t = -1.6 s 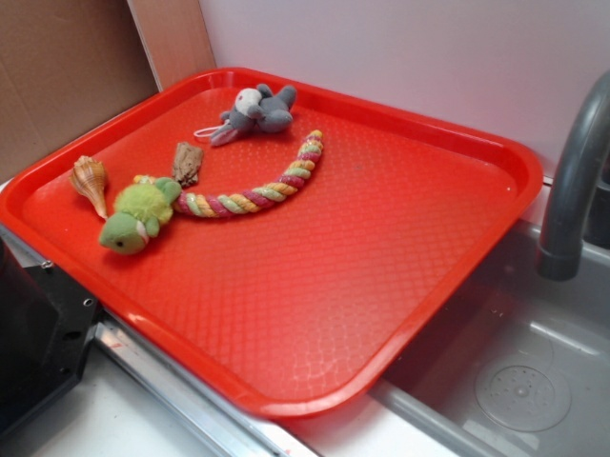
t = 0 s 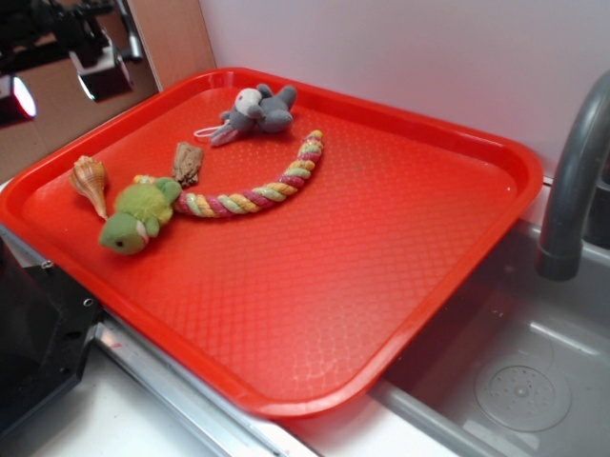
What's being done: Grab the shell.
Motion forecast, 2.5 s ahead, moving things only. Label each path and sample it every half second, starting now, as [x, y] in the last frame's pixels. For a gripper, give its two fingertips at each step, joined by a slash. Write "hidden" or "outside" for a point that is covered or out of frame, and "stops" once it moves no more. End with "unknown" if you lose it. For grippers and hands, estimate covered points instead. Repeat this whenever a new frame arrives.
orange spiral seashell: [90, 184] [90, 184] [90, 184] [90, 173] [90, 154] [90, 139]
robot's right gripper: [31, 117]/[110, 94] [34, 151]/[107, 135] [54, 184]/[122, 169] [77, 200]/[140, 183] [78, 194]/[121, 183] [94, 127]/[143, 123]

